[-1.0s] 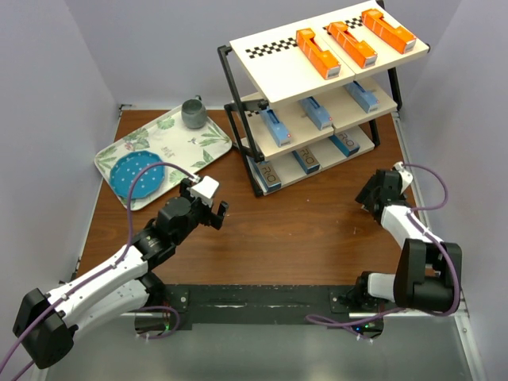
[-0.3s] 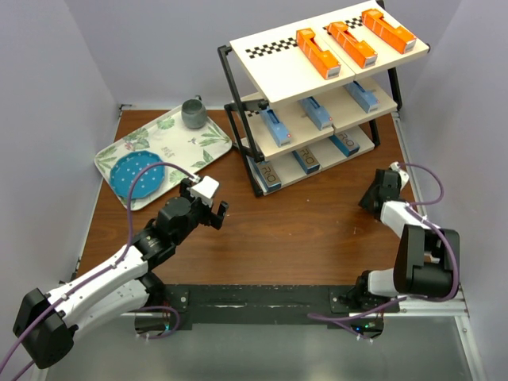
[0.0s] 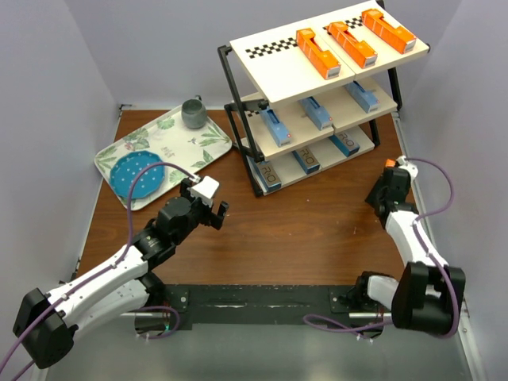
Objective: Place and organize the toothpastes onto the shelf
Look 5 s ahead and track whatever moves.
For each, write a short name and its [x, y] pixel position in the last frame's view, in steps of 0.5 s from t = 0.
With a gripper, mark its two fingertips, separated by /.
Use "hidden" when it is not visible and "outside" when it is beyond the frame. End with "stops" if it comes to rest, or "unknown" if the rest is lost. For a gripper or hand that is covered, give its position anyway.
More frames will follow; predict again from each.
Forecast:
orange toothpaste box: [385, 182] [413, 119] [403, 69] [333, 39] [295, 53] [277, 72] [275, 71] stops
robot's left gripper: [203, 190]/[227, 205] [204, 191]/[228, 206] [205, 191]/[229, 206] [205, 191]/[229, 206] [205, 191]/[229, 206] [205, 191]/[229, 206] [204, 190]/[228, 206] [204, 190]/[228, 206] [204, 190]/[228, 206] [179, 170]/[210, 180] [124, 165]/[162, 166]
robot's right gripper: [375, 197]/[384, 201] [408, 150]/[420, 156] [403, 91]/[417, 92] [332, 76]/[343, 73] [287, 91]/[298, 87] [284, 91]/[301, 87] [282, 84]/[294, 81] [278, 80]/[290, 78] [272, 81]/[296, 76] [313, 83]/[352, 79] [403, 149]/[444, 158]

